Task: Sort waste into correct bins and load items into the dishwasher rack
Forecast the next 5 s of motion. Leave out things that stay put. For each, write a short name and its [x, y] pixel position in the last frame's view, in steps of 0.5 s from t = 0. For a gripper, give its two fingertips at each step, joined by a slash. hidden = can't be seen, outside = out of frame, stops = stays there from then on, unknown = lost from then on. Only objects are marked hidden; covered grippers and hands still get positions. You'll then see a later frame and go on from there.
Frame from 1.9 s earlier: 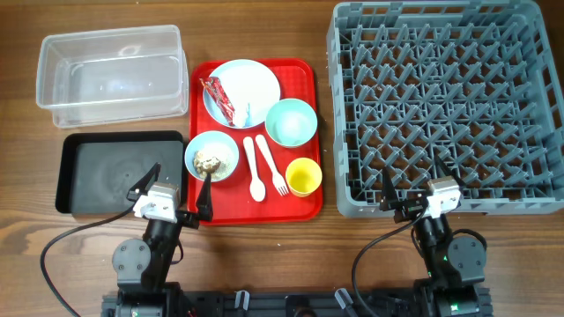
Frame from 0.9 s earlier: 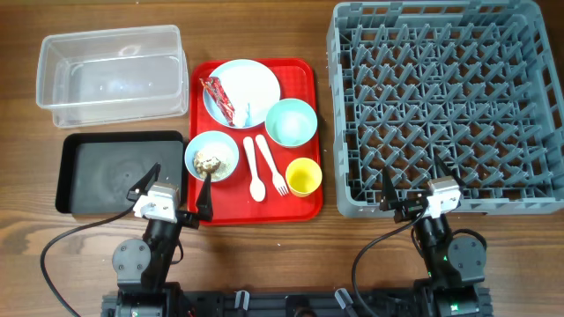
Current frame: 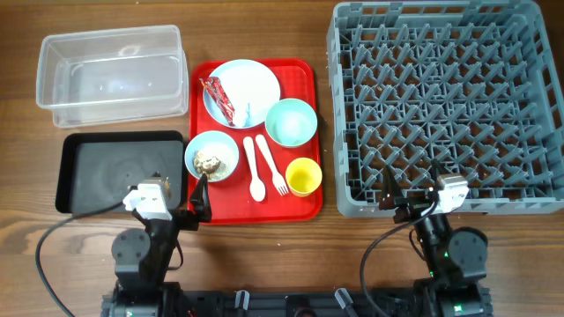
red snack wrapper: [219, 99] [219, 99] [219, 99] hidden [227, 101] [227, 101] [228, 101] [238, 99] [184, 92] [140, 88] [138, 92]
crumpled white tissue: [241, 113] [241, 113] [241, 113] hidden [182, 109] [180, 111] [157, 104] [152, 102] stops
robot's left gripper: [160, 173]/[204, 175] [159, 156]/[203, 147] [213, 74]/[254, 77] [238, 111]/[247, 112] [198, 67]/[199, 67] [184, 79]/[206, 70] [217, 108]/[239, 103] [230, 99]/[231, 99] [166, 54]/[166, 54] [137, 64]/[137, 63] [150, 83]/[150, 83]
robot's right gripper: [386, 167]/[431, 160] [387, 141]/[433, 143] [386, 141]/[433, 143] [386, 142]/[433, 144] [386, 142]/[433, 144] [386, 143]/[433, 144] stops

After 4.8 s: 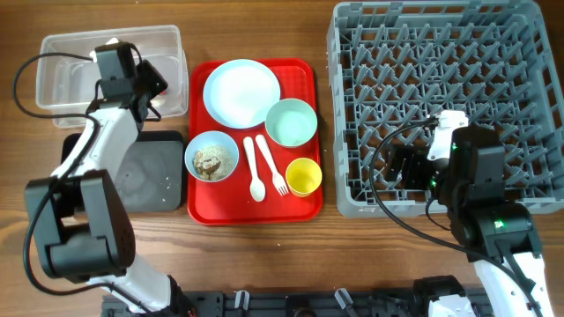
light blue bowl: [211, 156] [211, 156] [211, 156] [211, 156] [200, 156] [185, 155] [151, 149] [137, 142] [131, 139] [182, 130] [221, 163]
rice and food scraps: [211, 163] [211, 163] [211, 163] [211, 163] [199, 163] [185, 163] [145, 167] [143, 177] stops
robot's left gripper: [148, 76]/[148, 76] [151, 86]/[151, 86] [168, 101]/[185, 93] [233, 148]/[265, 147] [244, 165]/[245, 165] [222, 150]/[222, 150] [152, 134]/[152, 134] [122, 125]/[122, 125] [120, 123]/[120, 123] [190, 122]/[190, 122] [246, 165]/[249, 165]

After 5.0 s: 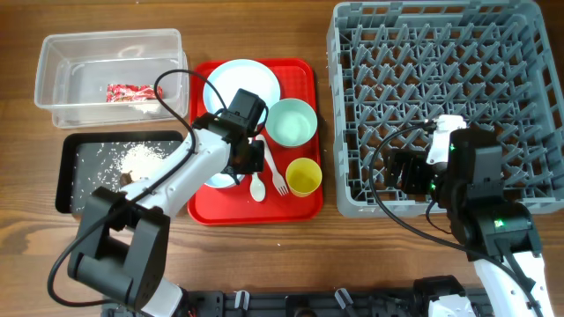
yellow cup: [303, 177] [303, 177] [299, 164] [309, 121] [323, 136] [345, 143] [423, 148] [416, 161] [419, 160] [419, 160] hidden
robot's left gripper: [246, 165]/[249, 165] [277, 151]/[294, 153] [285, 162]/[285, 162] [303, 126]/[303, 126] [320, 141]/[320, 140] [233, 129]/[253, 123] [194, 134]/[217, 125] [192, 136]/[217, 128] [156, 161]/[184, 143] stops
robot's right gripper: [386, 153]/[432, 155] [386, 153]/[432, 155] [387, 152]/[433, 154] [322, 153]/[331, 127] [326, 145]/[326, 126] [345, 144]/[366, 141] [418, 139]/[450, 146] [401, 149]/[444, 158] [310, 95]/[344, 81] [286, 122]/[314, 111] [314, 115]/[315, 115]

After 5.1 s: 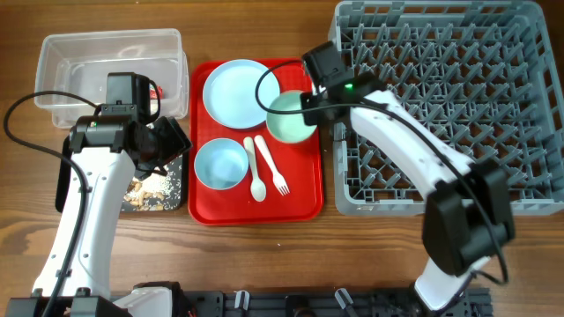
light blue bowl: [221, 164] [221, 164] [221, 164] [221, 164] [221, 164] [221, 164] [221, 164] [221, 164] [221, 164] [221, 164] [261, 125]
yellow cup: hidden [419, 160] [419, 160] [419, 160] [420, 161] [421, 162] [423, 163] [423, 163] [429, 163] [433, 160] hidden
mint green bowl: [292, 116] [348, 66] [405, 14] [385, 25] [368, 40] [363, 49] [358, 58] [358, 58] [361, 60] stops
robot's left gripper: [156, 161]/[184, 143] [156, 160]/[184, 142] [156, 160]/[184, 141] [156, 160]/[184, 141] [156, 160]/[184, 141] [156, 160]/[184, 141] [156, 159]/[184, 141] [156, 160]/[184, 141] [154, 161]/[186, 140] [93, 203]/[124, 162] [96, 202]/[126, 161]
robot's right gripper: [319, 105]/[320, 105] [367, 68]/[367, 68] outside [388, 16]/[388, 16] [353, 64]/[375, 55] [330, 120]/[330, 120] [337, 101]/[339, 101] [339, 91]/[339, 91] [316, 102]/[331, 99] [247, 154]/[265, 148] [257, 164]/[257, 164]

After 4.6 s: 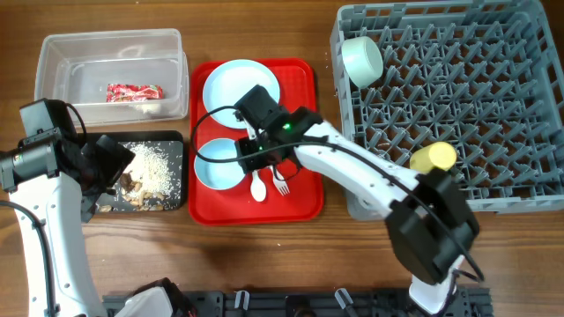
light blue bowl: [221, 164] [276, 110] [386, 51] [457, 22] [420, 45] [402, 57] [402, 57] [402, 60] [402, 65] stops
mint green bowl: [362, 61] [362, 61] [362, 61] [362, 61] [360, 63] [360, 65] [360, 65] [360, 66] [359, 70] stops
robot's left gripper: [95, 202]/[126, 162] [96, 202]/[126, 161] [95, 199]/[125, 159] [95, 200]/[125, 159] [95, 199]/[125, 159] [95, 198]/[125, 158] [95, 198]/[125, 157] [95, 198]/[125, 157] [95, 197]/[125, 157] [95, 197]/[125, 156] [108, 190]/[141, 153]
robot's right gripper: [240, 160]/[257, 155] [274, 143]/[274, 143] [462, 2]/[462, 2] [472, 34]/[472, 34] [409, 83]/[412, 83] [410, 123]/[410, 123] [430, 178]/[430, 178] [429, 203]/[429, 204] [431, 208]/[431, 208] [433, 173]/[435, 175] [294, 163]/[312, 152]

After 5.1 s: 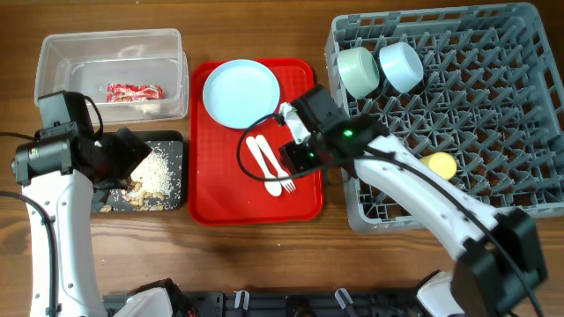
white plastic fork: [276, 164] [276, 164] [285, 161] [351, 136] [356, 134] hidden hidden [356, 134] [356, 134] hidden hidden
white plastic spoon: [264, 167] [264, 167] [264, 167] [264, 167] [264, 167] [272, 167] [352, 149] [363, 137] [360, 136] hidden hidden
light blue plate: [241, 93] [241, 93] [241, 93] [241, 93] [241, 93] [241, 93] [241, 93] [241, 93] [241, 93] [241, 93] [252, 127]
robot's right gripper: [284, 161]/[302, 150] [271, 165]/[288, 154] [288, 166]/[290, 165] [350, 138]/[353, 137] [340, 131]/[361, 130] [258, 173]/[278, 164] [350, 129]/[352, 129] [335, 113]/[361, 112] [276, 47]/[303, 40] [264, 105]/[283, 103] [291, 125]/[291, 125]

